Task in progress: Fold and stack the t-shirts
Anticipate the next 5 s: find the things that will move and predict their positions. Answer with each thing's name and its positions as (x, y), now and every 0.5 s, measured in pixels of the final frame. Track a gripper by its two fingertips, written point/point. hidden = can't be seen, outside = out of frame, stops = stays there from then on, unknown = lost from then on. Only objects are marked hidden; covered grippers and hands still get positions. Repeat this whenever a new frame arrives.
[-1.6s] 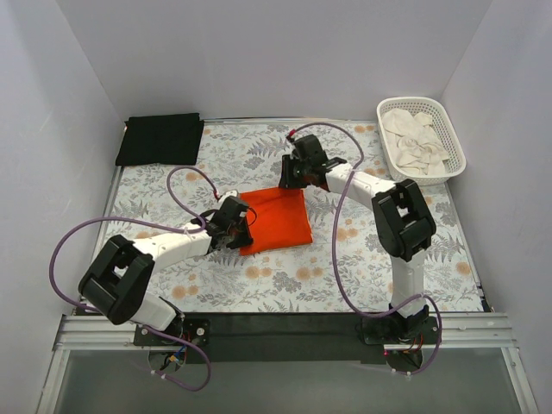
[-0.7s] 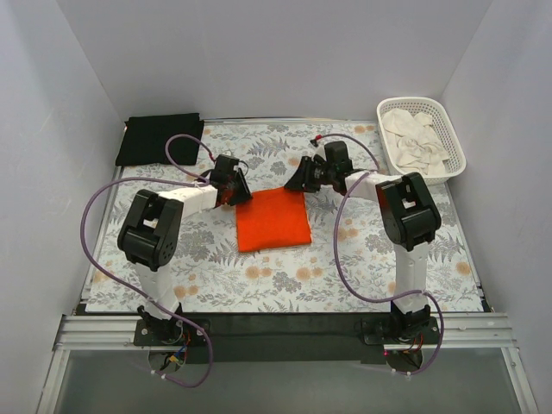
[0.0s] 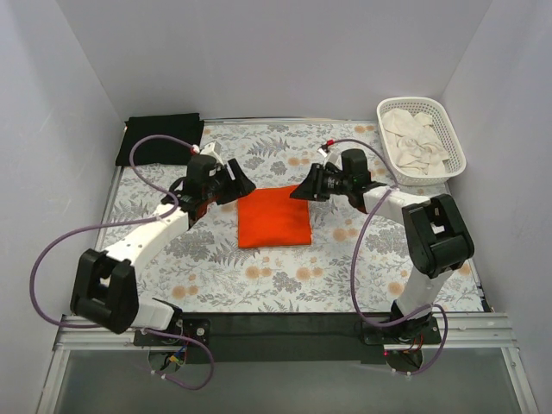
folded orange t-shirt: (273, 217) (274, 218) (275, 219) (276, 218) (277, 217) (279, 216) (282, 215) stops
robot's left gripper: (240, 193)/(255, 187) (243, 245)/(247, 243) (237, 229)/(245, 224) (227, 226)/(237, 220) (229, 215)/(240, 210) (246, 184)/(254, 181) (239, 190)/(251, 184) (206, 206)/(231, 191) (199, 253)/(224, 235) (203, 255)/(227, 236) (226, 235)/(245, 213)
robot's right gripper: (290, 195)/(294, 196) (294, 242)/(297, 243) (286, 230)/(289, 230) (263, 246)/(266, 246) (281, 197)/(284, 198) (297, 190)/(300, 192) (305, 189)/(309, 191) (259, 223)/(271, 215) (248, 247)/(257, 234) (257, 237)/(257, 236) (261, 216)/(262, 215)

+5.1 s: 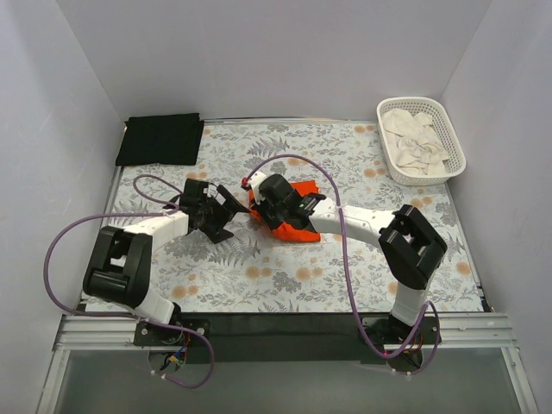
folded orange t-shirt: (285, 212) (285, 212) (285, 211) (264, 184) (230, 156) (185, 131) (178, 133) (173, 134) (170, 134) (167, 134) (165, 134)
robot's left gripper: (233, 234)/(250, 211) (250, 221)/(261, 198) (260, 213)/(263, 210) (241, 179)/(244, 179) (202, 144)/(205, 145) (162, 115)/(165, 116) (154, 134)/(157, 134) (150, 132)/(153, 132) (144, 126)/(147, 126) (142, 124)/(145, 125) (127, 125)/(150, 125)
robot's right gripper: (262, 220)/(263, 219) (261, 220)/(262, 219) (260, 220)/(261, 219) (268, 219)/(289, 202) (301, 227)/(324, 212) (302, 228)/(324, 214) stops

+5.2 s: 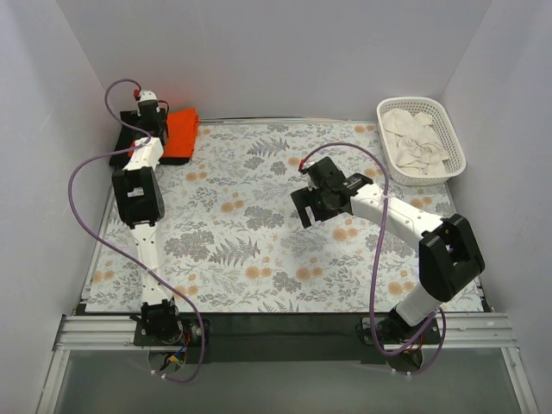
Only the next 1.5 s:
robot's left gripper: (127, 134)/(154, 131) (138, 137)/(166, 121) (141, 164)/(170, 145) (125, 215)/(156, 196)
robot's right gripper: (305, 223)/(328, 213) (349, 187)/(381, 187) (393, 180)/(433, 186) (402, 209)/(443, 211)

